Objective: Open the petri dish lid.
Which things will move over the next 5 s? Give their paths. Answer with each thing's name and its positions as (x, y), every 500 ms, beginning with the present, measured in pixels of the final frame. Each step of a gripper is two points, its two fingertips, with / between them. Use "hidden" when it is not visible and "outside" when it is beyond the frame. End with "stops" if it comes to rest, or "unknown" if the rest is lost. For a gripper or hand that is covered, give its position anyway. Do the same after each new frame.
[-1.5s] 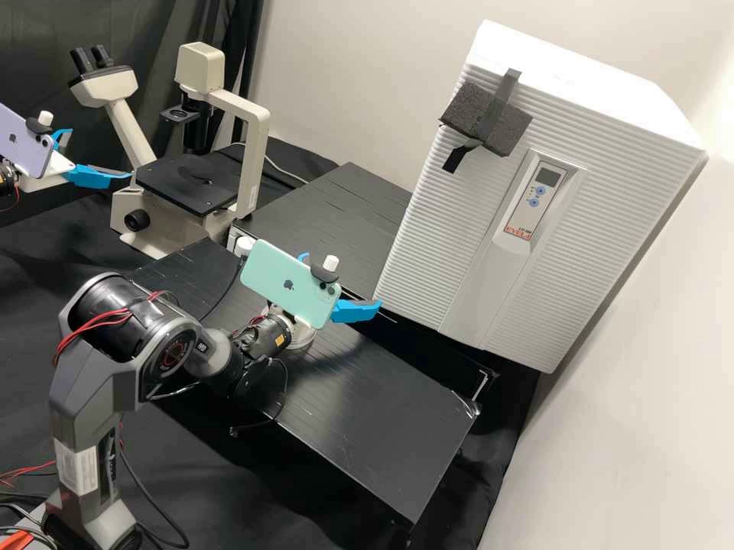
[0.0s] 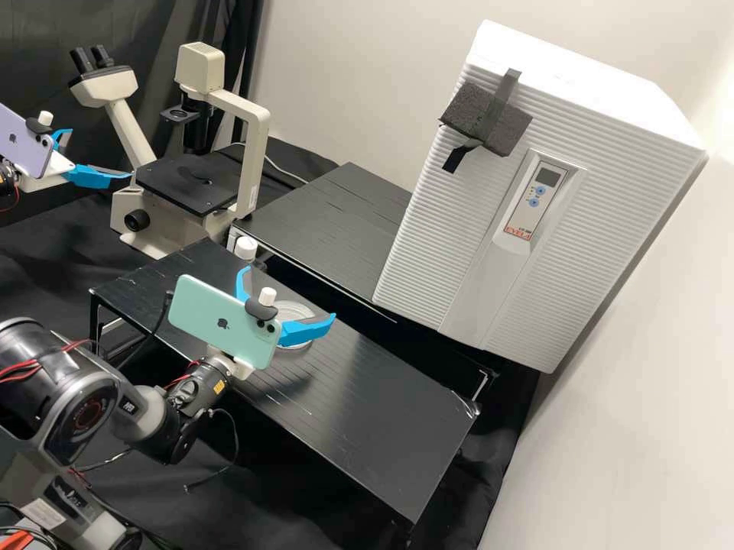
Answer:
clear petri dish lid: (289, 323) (289, 323) (289, 323) (289, 323) (289, 323) (289, 323) (289, 323) (292, 322) (298, 325) (331, 334) (354, 353)
robot's right gripper: (326, 323)/(240, 275) (319, 326)/(234, 283) (320, 331)/(236, 288) (322, 328)/(239, 285) (330, 338)/(250, 290) (325, 333)/(261, 296) (325, 335)/(261, 297) (326, 333)/(262, 296) (332, 338)/(269, 299) (363, 352)/(303, 296) (400, 404)/(354, 338)

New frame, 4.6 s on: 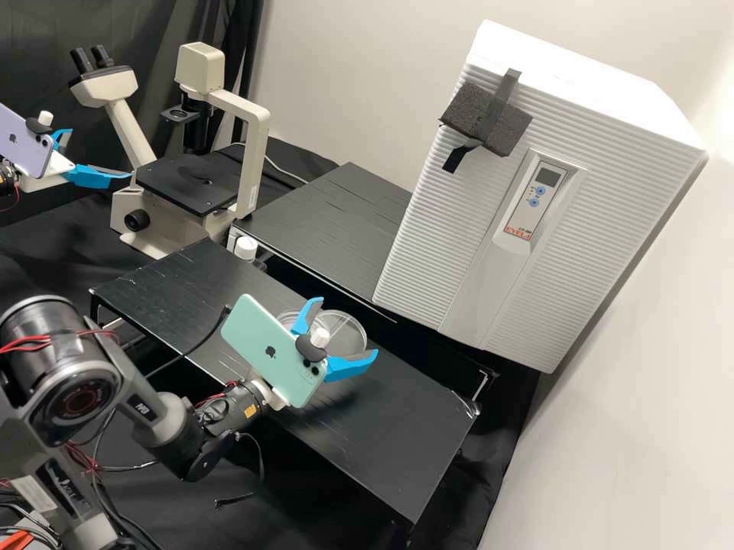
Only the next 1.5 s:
clear petri dish lid: (337, 336) (358, 358) (370, 374) (368, 378)
robot's right gripper: (368, 363)/(310, 306) (401, 405)/(355, 338) (400, 410)/(339, 332) (397, 412)/(339, 330)

